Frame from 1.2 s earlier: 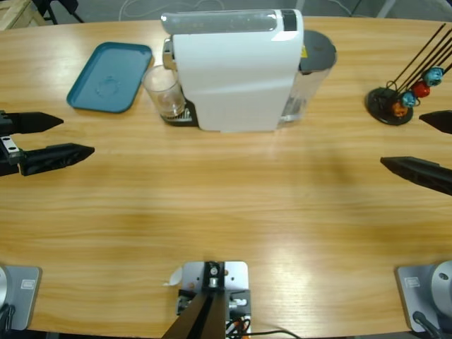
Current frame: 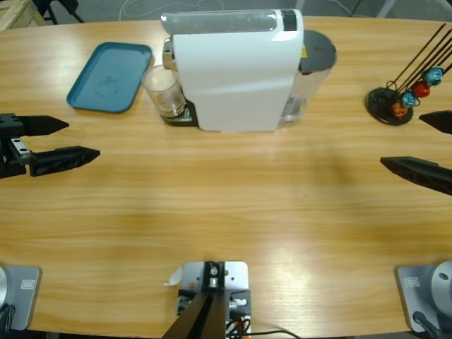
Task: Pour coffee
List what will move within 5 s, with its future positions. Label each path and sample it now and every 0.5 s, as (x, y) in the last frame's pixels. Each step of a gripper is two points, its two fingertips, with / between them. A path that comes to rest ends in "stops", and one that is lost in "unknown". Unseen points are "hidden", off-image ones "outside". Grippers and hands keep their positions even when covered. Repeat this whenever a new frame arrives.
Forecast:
clear glass cup: (165, 92) (165, 92) (165, 92) (165, 92) (165, 92) (165, 92) (165, 92) (165, 91) (147, 90) (104, 80) (89, 74)
left gripper: (69, 125)/(101, 152) (70, 126)/(101, 153) (71, 126)/(102, 153) (93, 100)/(127, 124) (131, 85)/(161, 105) (142, 82)/(170, 100) (152, 80)/(178, 96) (167, 83)/(180, 91) (155, 84)/(160, 87) (111, 71)/(116, 74) (95, 62)/(99, 65)
right gripper: (418, 117)/(380, 160) (418, 117)/(380, 160) (418, 117)/(380, 160) (412, 119)/(373, 161) (405, 121)/(366, 162) (405, 122)/(365, 162) (404, 122)/(365, 162) stops

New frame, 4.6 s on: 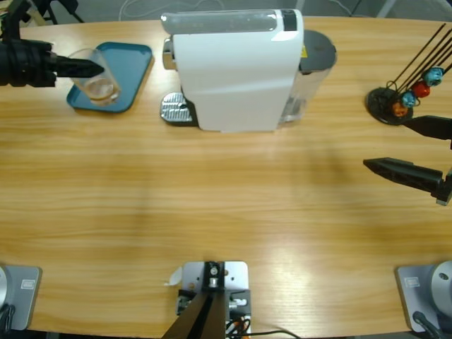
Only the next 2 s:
left gripper: (100, 67)/(105, 70) (93, 61)/(97, 64) (92, 82)/(104, 94) (91, 103)/(111, 124) (90, 124)/(118, 155)
right gripper: (401, 123)/(362, 162) (400, 124)/(362, 163) (396, 126)/(358, 165) (392, 128)/(354, 166) (388, 130)/(350, 167)

